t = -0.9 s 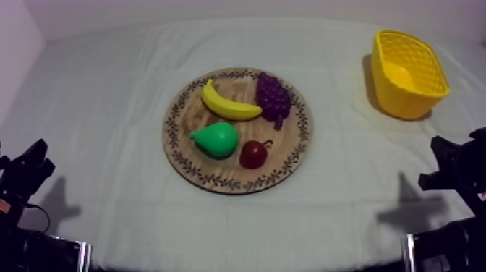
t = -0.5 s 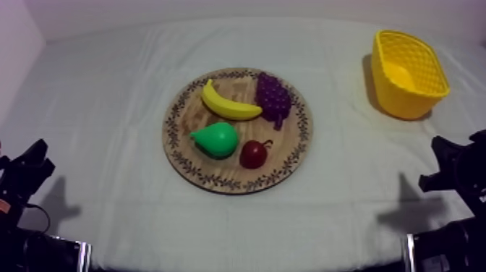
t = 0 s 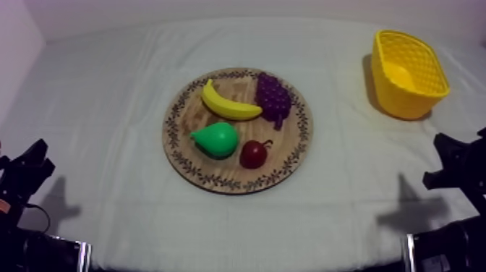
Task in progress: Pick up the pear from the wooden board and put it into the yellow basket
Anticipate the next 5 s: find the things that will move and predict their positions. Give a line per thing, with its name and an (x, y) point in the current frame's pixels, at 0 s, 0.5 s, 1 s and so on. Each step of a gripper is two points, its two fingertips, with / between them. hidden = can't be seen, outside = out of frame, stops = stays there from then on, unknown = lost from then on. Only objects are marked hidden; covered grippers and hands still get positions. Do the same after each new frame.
green toy pear: (217, 139) (217, 139) (217, 139) (217, 139) (217, 139) (217, 139) (217, 139) (217, 139) (223, 131) (259, 95) (330, 70)
robot's right gripper: (438, 131)/(438, 131) (453, 85)/(453, 85) (424, 8)/(424, 8) (339, 25)/(340, 25) (280, 64)/(281, 62) (247, 96)/(271, 56) (224, 135)/(245, 94) (211, 153)/(231, 116) (216, 148)/(230, 123) (253, 98)/(269, 76) (368, 7)/outside

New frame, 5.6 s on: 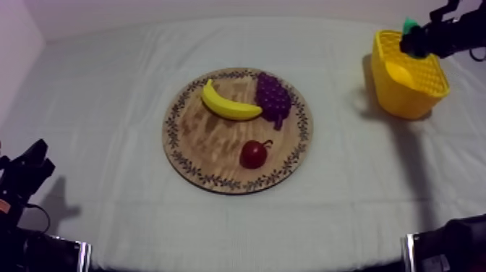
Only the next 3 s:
green toy pear: (415, 40) (408, 58) (402, 76) (408, 81) stops
robot's right gripper: (394, 43)/(421, 43) (392, 56)/(420, 60) (393, 53)/(431, 58) (430, 46)/(444, 48) (446, 104)/(447, 104) (436, 139)/(436, 139) (444, 132)/(445, 132)

